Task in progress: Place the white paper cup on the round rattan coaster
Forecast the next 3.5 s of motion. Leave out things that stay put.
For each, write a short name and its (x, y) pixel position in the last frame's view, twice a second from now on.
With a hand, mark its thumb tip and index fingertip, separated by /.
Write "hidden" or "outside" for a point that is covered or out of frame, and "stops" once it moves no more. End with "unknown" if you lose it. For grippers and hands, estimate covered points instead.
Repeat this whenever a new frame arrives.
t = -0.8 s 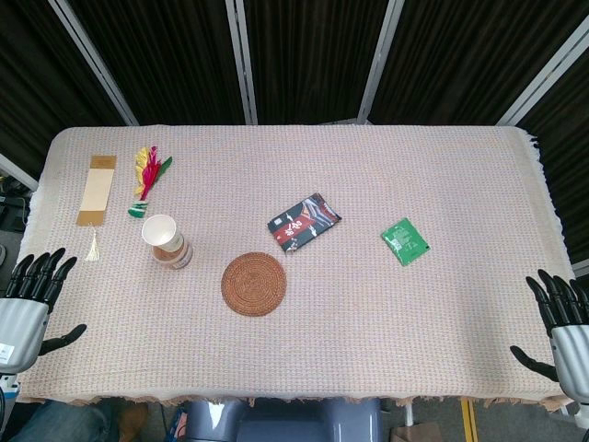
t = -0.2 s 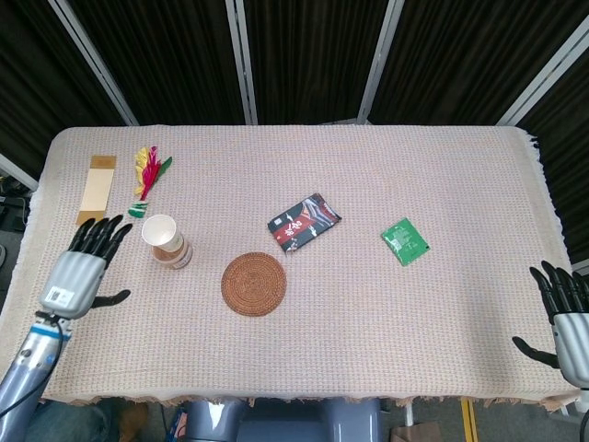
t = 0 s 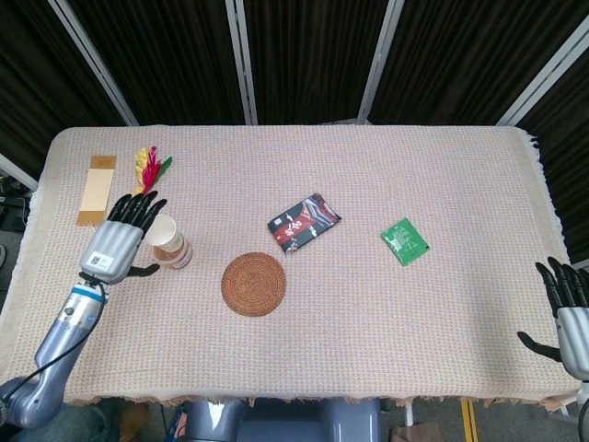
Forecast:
white paper cup: (163, 234) (163, 234) (163, 234) (201, 251) (236, 266) (248, 273) stops
left robot hand: (158, 266)/(166, 201) (176, 255)/(184, 204) (176, 251)/(176, 225) (213, 268)/(216, 241) (245, 283)/(253, 254) (255, 288)/(268, 246) (217, 290)/(230, 226) (164, 293)/(168, 223)
right robot hand: (518, 333)/(537, 263) (526, 329)/(546, 260) (527, 327)/(549, 258) (530, 326)/(553, 257) (534, 326)/(560, 257) (540, 325)/(568, 257) (535, 326)/(561, 256) (533, 327)/(559, 257)

